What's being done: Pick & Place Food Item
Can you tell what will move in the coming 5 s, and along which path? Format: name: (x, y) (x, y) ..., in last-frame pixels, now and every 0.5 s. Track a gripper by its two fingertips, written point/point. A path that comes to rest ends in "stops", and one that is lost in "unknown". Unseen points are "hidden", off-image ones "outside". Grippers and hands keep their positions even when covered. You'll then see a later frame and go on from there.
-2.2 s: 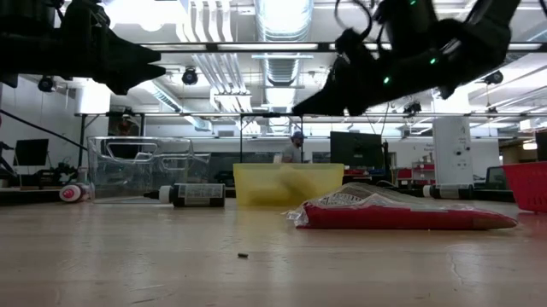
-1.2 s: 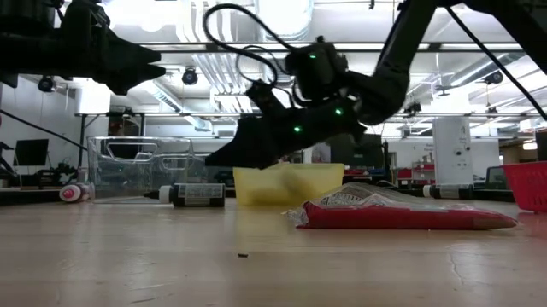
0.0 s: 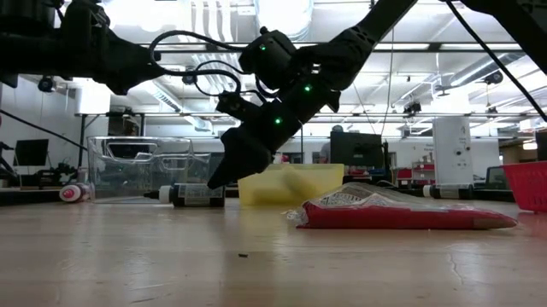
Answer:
yellow plastic bin: (291, 184) (291, 184) (289, 184) (289, 184) (289, 184) (289, 184) (289, 184) (291, 184) (302, 183) stops
robot's right gripper: (212, 189)/(220, 183) (212, 193)/(220, 188) (209, 195)/(218, 189) (205, 191)/(216, 187) (207, 193)/(217, 189) (209, 192)/(215, 190) (209, 192)/(215, 190) (211, 195)/(217, 193) (224, 196)/(229, 194) (214, 145)/(220, 144) (306, 111)/(312, 113)

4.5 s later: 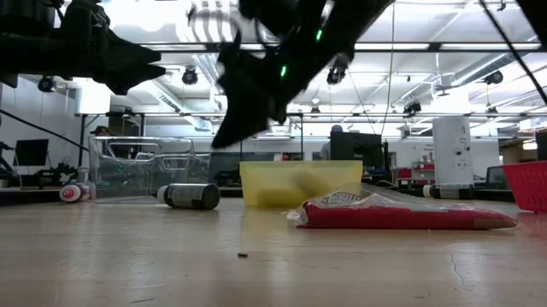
robot's right gripper: (214, 145)/(220, 144) (306, 111)/(312, 113) (320, 167)/(328, 165) (319, 192)/(327, 186) (296, 168)/(305, 166) (257, 103)/(268, 103) (243, 110)/(253, 112) (230, 164)/(240, 164) (207, 174)/(221, 173) (195, 184)/(220, 186) (197, 194)/(221, 194)

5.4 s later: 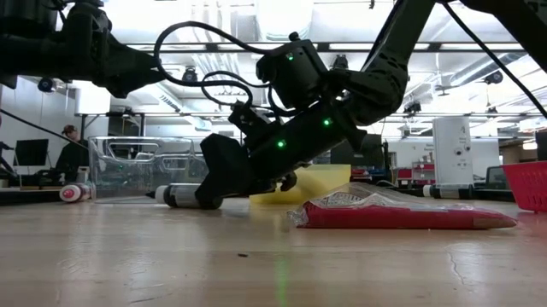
black squeeze bottle: (187, 196) (188, 196) (190, 194) (201, 182) (239, 155) (284, 123) (376, 111) (469, 99) (524, 100) hidden hidden
robot's right gripper: (198, 195)/(221, 194) (202, 195)/(218, 195) (204, 195)/(217, 194) (218, 182)/(230, 182) (271, 127)/(282, 132) (306, 109)/(317, 114) (369, 92)/(386, 99) (469, 59)/(491, 65) outside outside outside

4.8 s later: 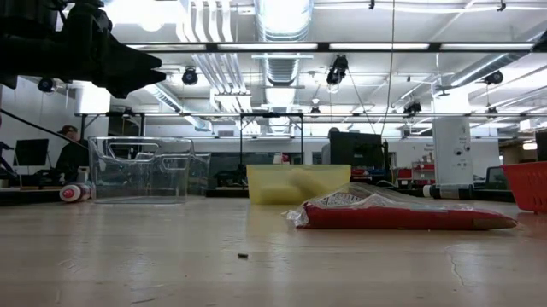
robot's right gripper: outside outside outside outside outside (431, 62)/(453, 70) (306, 72)/(317, 77) (276, 102)/(281, 105) (304, 109)/(310, 111) (310, 101)/(314, 106) (306, 104)/(310, 109)

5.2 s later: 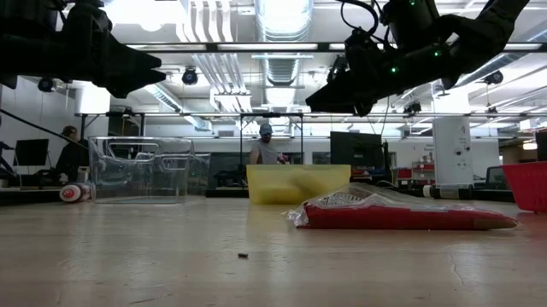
clear plastic bin: (148, 170) (148, 170) (148, 170) (148, 170) (148, 170) (148, 170) (148, 170) (148, 170) (148, 170) (161, 170) (167, 171)
robot's left gripper: (165, 75)/(160, 63) (165, 63)/(161, 44) (147, 80)/(161, 60) (87, 79)/(115, 67) (57, 96)/(94, 92) (58, 145)/(96, 141) (59, 163)/(95, 161) (55, 152)/(91, 151) (58, 176)/(94, 173) (57, 205)/(90, 198) (61, 204)/(81, 201)

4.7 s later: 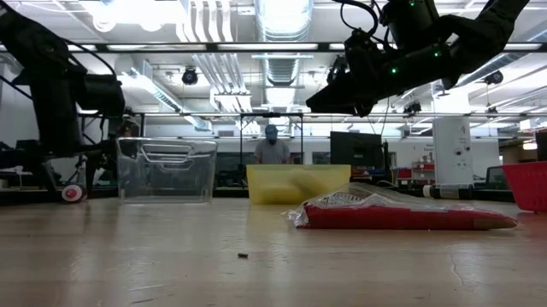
red squeeze bottle: (74, 193) (70, 193) (92, 168) (146, 112) (208, 69) (223, 66) (238, 63) (251, 60) (251, 57) (252, 53) (252, 53)
robot's left gripper: (58, 205)/(86, 200) (61, 204)/(81, 201) (83, 179)/(101, 175) (140, 122)/(153, 116) (209, 83)/(213, 78) (241, 91)/(242, 85) (249, 83)/(249, 77) (251, 76)/(251, 71) (253, 72)/(253, 66) stops
robot's right gripper: (306, 105)/(311, 110) (306, 105)/(311, 110) (306, 105)/(311, 110) (306, 105)/(310, 110) (306, 105)/(311, 110) (306, 105)/(311, 110) (306, 106)/(311, 111) (307, 107)/(311, 113) (305, 103)/(310, 110) (293, 61)/(298, 73) (289, 38)/(288, 48)

